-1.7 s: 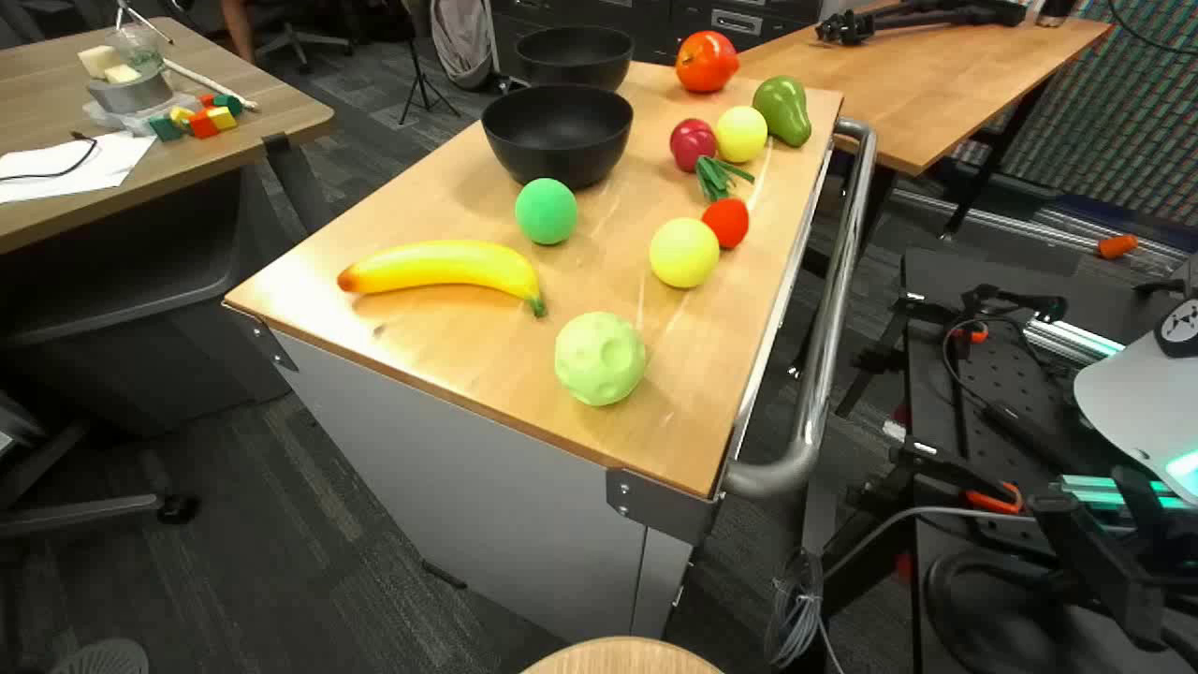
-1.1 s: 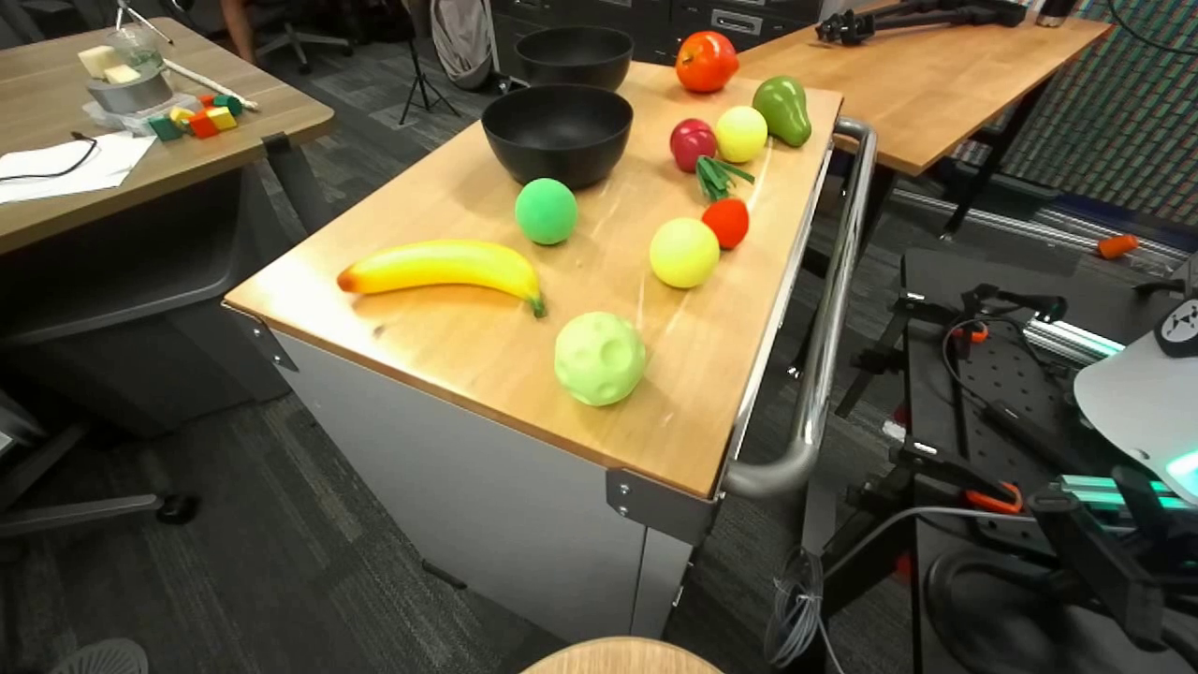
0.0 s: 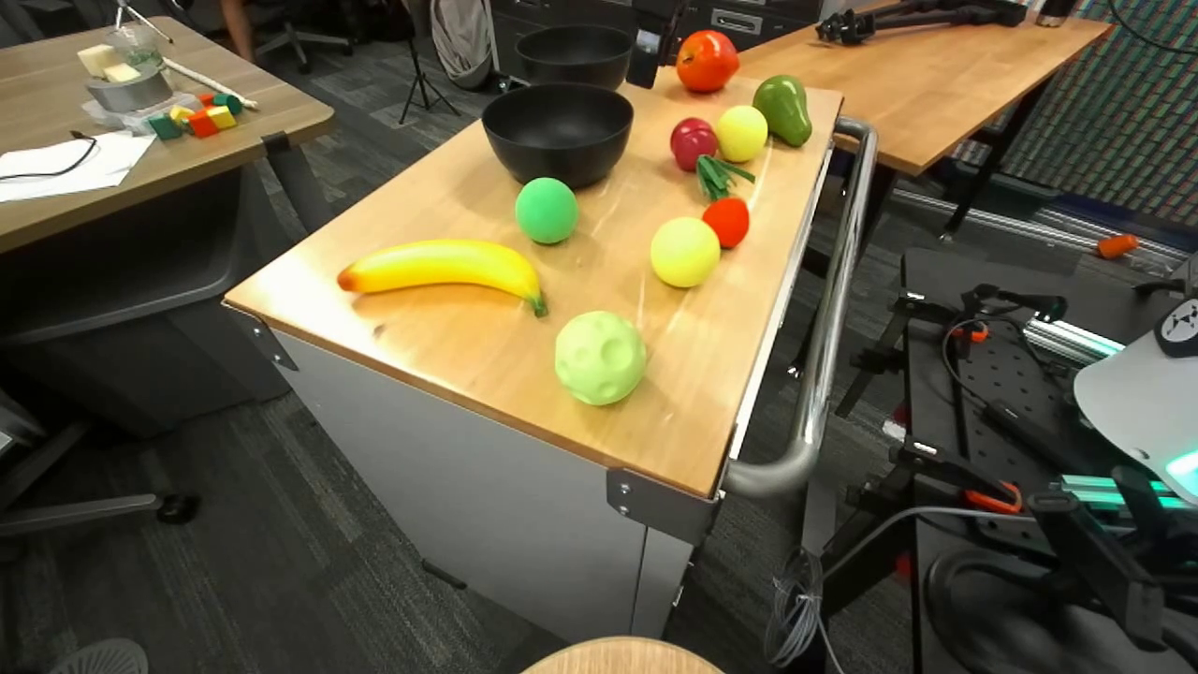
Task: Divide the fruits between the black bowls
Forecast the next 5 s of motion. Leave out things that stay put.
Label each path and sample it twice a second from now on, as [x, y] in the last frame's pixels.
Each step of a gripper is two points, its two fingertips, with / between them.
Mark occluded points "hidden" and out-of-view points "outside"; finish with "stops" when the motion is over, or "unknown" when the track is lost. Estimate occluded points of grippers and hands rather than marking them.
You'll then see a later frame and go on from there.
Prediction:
yellow round fruit: [683, 253] [683, 253] [683, 253] [683, 253] [683, 253] [644, 158] [599, 49] [597, 80] [595, 112] [585, 136] [558, 134]
gripper: [655, 66]/[642, 88] [727, 125]/[718, 163] [728, 150]/[720, 190] [697, 178]/[690, 224] [693, 219]/[690, 268] [672, 244]/[671, 274] [595, 55]/[603, 91] [522, 30]/[528, 68] [515, 65]/[523, 113] [449, 26]/[462, 96] [437, 128]/[462, 196]

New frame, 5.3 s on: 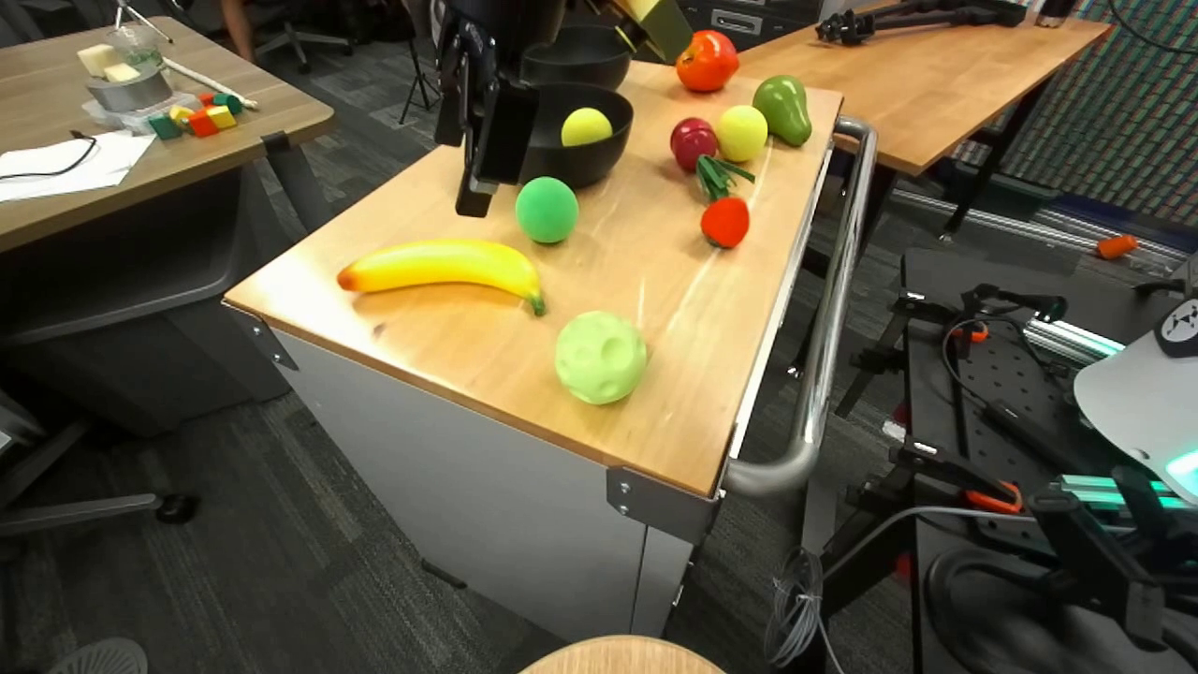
yellow round fruit: [586, 133] [539, 144] stops
yellow banana: [446, 268] [445, 268] [440, 268] [435, 268] [421, 270] [422, 266] [423, 263] [416, 247] hidden hidden [580, 10]
gripper: [446, 147]/[470, 214] [471, 193]/[497, 256] [474, 205]/[493, 264] [478, 214]/[490, 273] [463, 212]/[469, 271] [447, 220]/[450, 280] [461, 265]/[464, 303] [436, 215]/[435, 239] outside outside [606, 15]/[599, 28]

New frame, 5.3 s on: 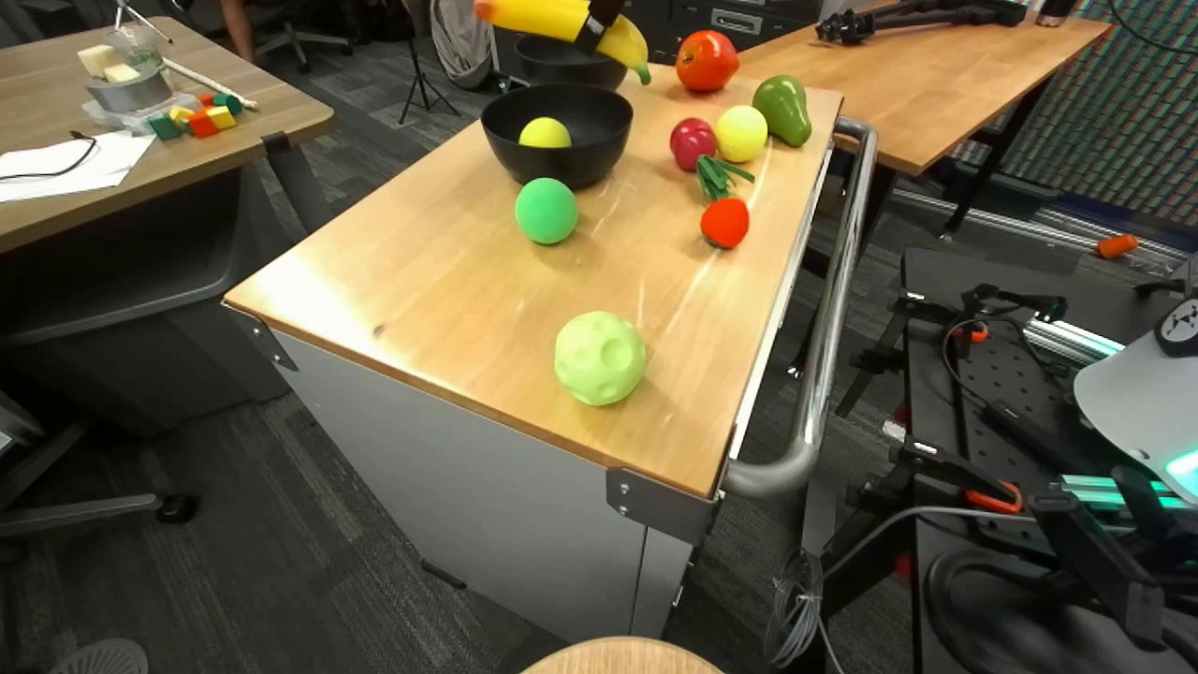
yellow banana: [567, 22] [548, 70] [536, 102] stops
light green dimpled fruit: [599, 358] [599, 358] [599, 358] [599, 358] [599, 358] [599, 358] [599, 358] [597, 346] [585, 286] [573, 227] hidden
gripper: [590, 39]/[583, 53] [571, 83]/[564, 98] [562, 67]/[553, 89] [555, 7]/[541, 30] [564, 31]/[559, 39] [567, 50]/[565, 61] [566, 183]/[583, 227] [596, 305]/[624, 375] [606, 345]/[627, 400] [582, 288]/[592, 320] [614, 11]/[615, 21]

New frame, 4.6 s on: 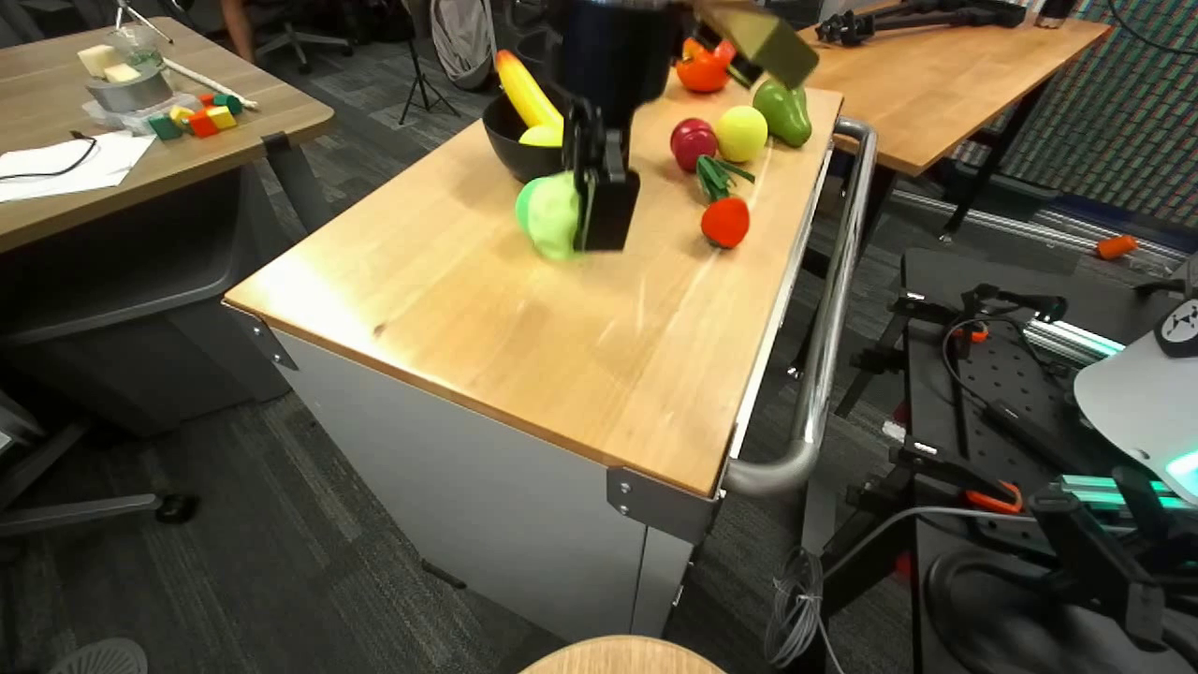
light green dimpled fruit: [571, 215] hidden [575, 30] [554, 81] [576, 111] [572, 133] stops
gripper: [579, 232]/[586, 259] outside [573, 58]/[575, 66] [548, 117]/[553, 134] [604, 82]/[624, 123] [595, 103]/[617, 145] [591, 113]/[614, 154] [661, 5]/[675, 55] outside/[729, 12] outside/[712, 1] outside/[716, 24]

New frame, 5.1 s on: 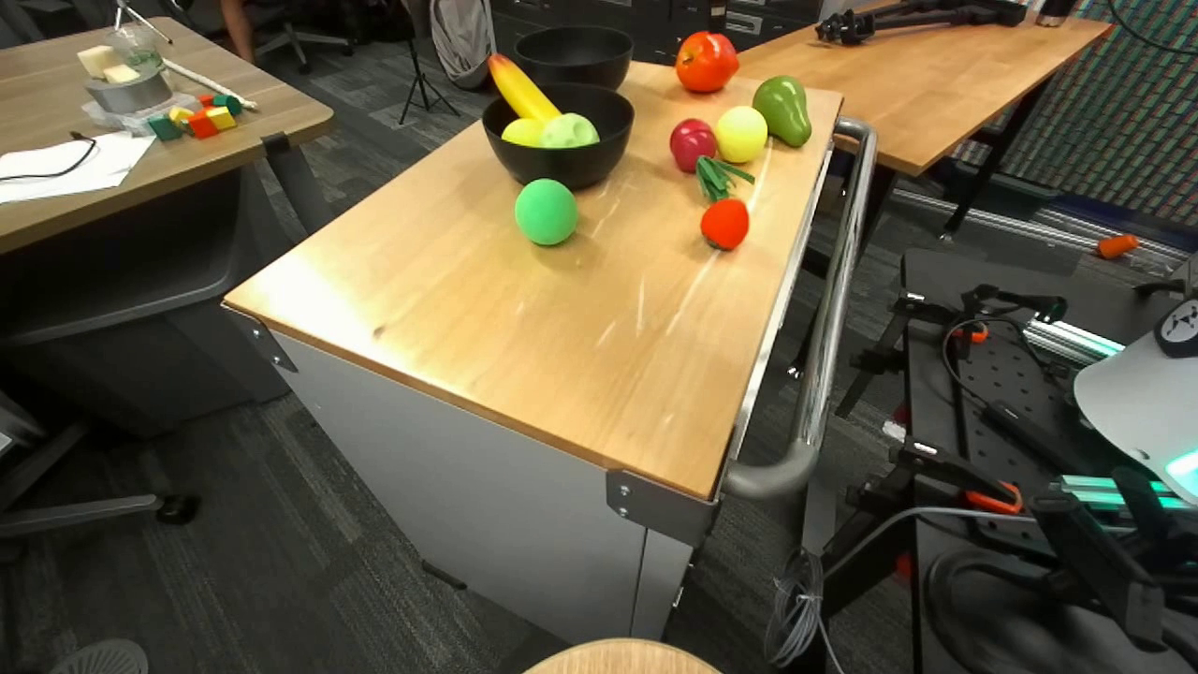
red bell pepper: [706, 62] [706, 62] [700, 65] [678, 56] [646, 36] [615, 16] [580, 30] [555, 44] stops
gripper: [715, 1]/[717, 33] [719, 33]/[720, 59] [718, 62]/[717, 81] [702, 28]/[703, 48] outside outside/[623, 24] outside/[607, 31] outside/[610, 28] outside [797, 13]/[764, 40] [780, 63]/[745, 85]

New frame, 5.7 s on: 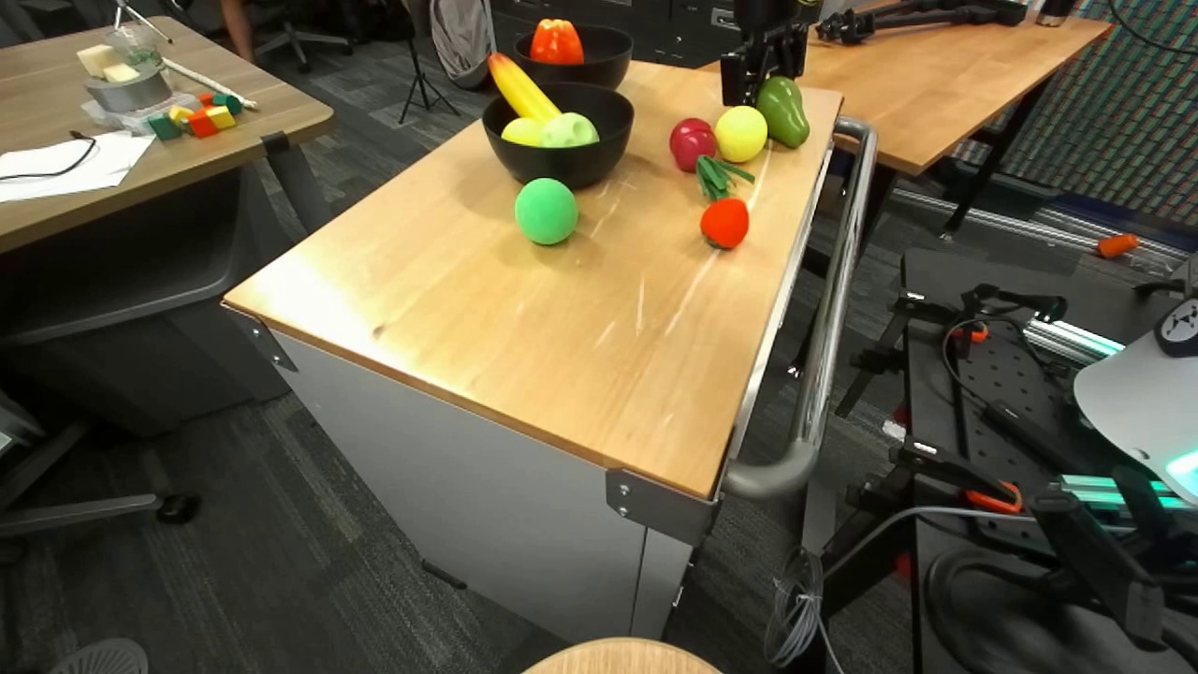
green avocado: [782, 110] [775, 79] [736, 18] [676, 2] [642, 6] [609, 11] [595, 24] [598, 45] [599, 55] stops
gripper: [778, 120]/[750, 137] [777, 102]/[750, 121] outside/[710, 19] outside/[634, 12] outside outside/[570, 30] outside/[577, 47] outside/[588, 29] [638, 1]/[620, 40] [702, 9]/[667, 31] [716, 24]/[678, 42]

